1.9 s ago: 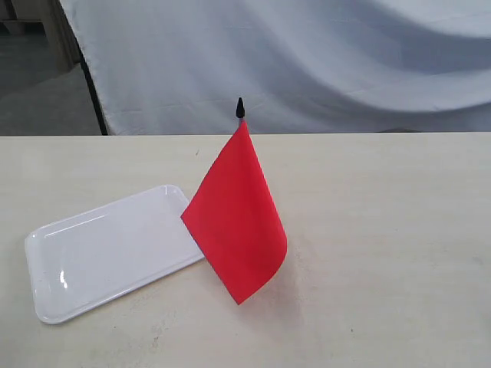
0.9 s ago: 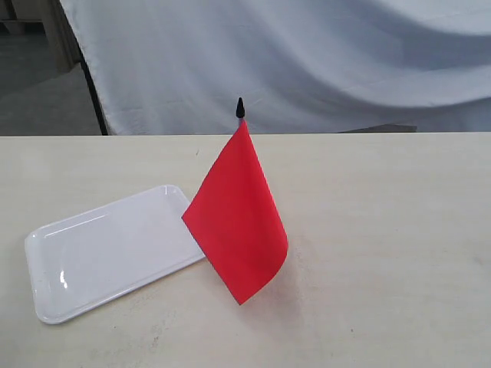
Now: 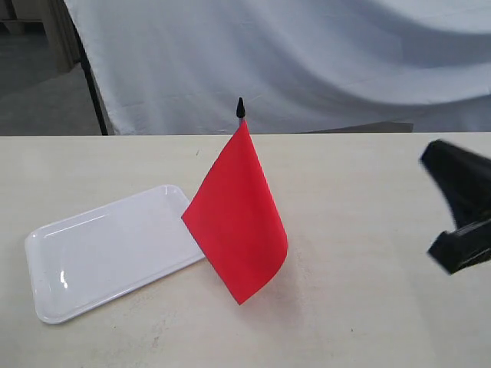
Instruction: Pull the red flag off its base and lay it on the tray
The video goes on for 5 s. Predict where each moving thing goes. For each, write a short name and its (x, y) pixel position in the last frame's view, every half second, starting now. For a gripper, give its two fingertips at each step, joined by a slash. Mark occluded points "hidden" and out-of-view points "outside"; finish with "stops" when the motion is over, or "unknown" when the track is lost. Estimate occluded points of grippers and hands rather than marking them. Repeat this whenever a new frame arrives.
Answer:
red flag on thin pole: (236, 209) (236, 209) (236, 209) (236, 209) (228, 203) (225, 198) (224, 192) (215, 127) (178, 171) (142, 215) (106, 260)
robot's right gripper: (423, 150)/(423, 150) (320, 274)/(320, 274) (301, 273)/(303, 270) (282, 291)/(324, 245) (269, 260)/(307, 220) (235, 250)/(271, 210) (221, 246)/(251, 211) (235, 180)/(238, 177) (170, 213)/(170, 209) (147, 229)/(146, 225) (144, 256)/(138, 204)

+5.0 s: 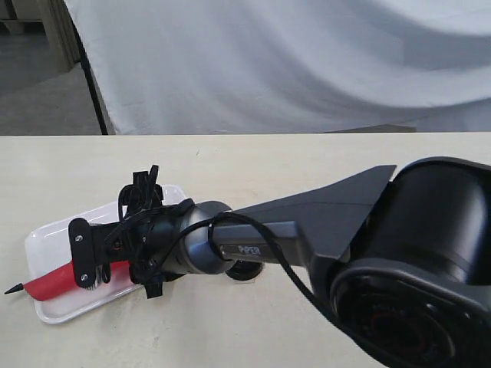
robot's right gripper: (144, 256)/(138, 204) (124, 222)/(128, 175) (198, 154)/(201, 149) (346, 191)/(347, 191) outside outside outside outside outside stops

